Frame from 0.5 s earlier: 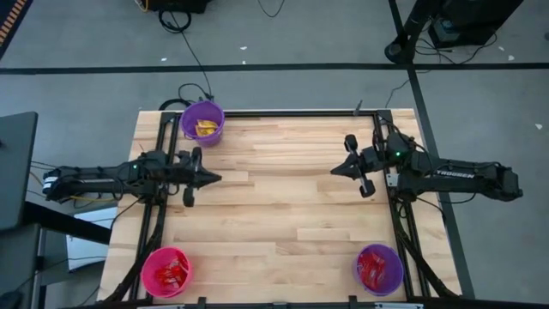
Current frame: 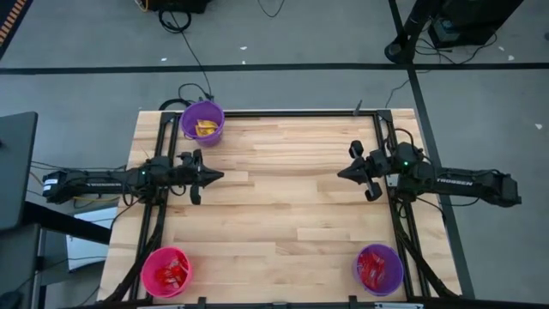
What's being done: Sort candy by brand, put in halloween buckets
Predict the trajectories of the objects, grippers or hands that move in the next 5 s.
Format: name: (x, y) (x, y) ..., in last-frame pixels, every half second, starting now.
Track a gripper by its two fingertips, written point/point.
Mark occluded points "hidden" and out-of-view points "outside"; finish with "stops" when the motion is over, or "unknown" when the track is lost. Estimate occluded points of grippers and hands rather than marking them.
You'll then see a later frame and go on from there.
robot's left gripper: (224, 175)/(224, 175) (221, 175)/(221, 176) (212, 175)/(212, 175) (212, 174)/(212, 174) (211, 175)/(211, 175) (214, 173)/(214, 174) (214, 175)/(214, 175) (214, 180)/(214, 180) (215, 181)/(215, 181) (215, 182)/(215, 183) (215, 186)/(215, 187)
robot's right gripper: (338, 173)/(338, 173) (339, 170)/(339, 170) (345, 169)/(345, 168) (346, 172)/(345, 172) (346, 174)/(345, 173) (344, 177)/(344, 177) (341, 181)/(341, 181) (341, 185)/(341, 184) (342, 183)/(342, 183) (347, 182)/(347, 182) (351, 185)/(350, 184)

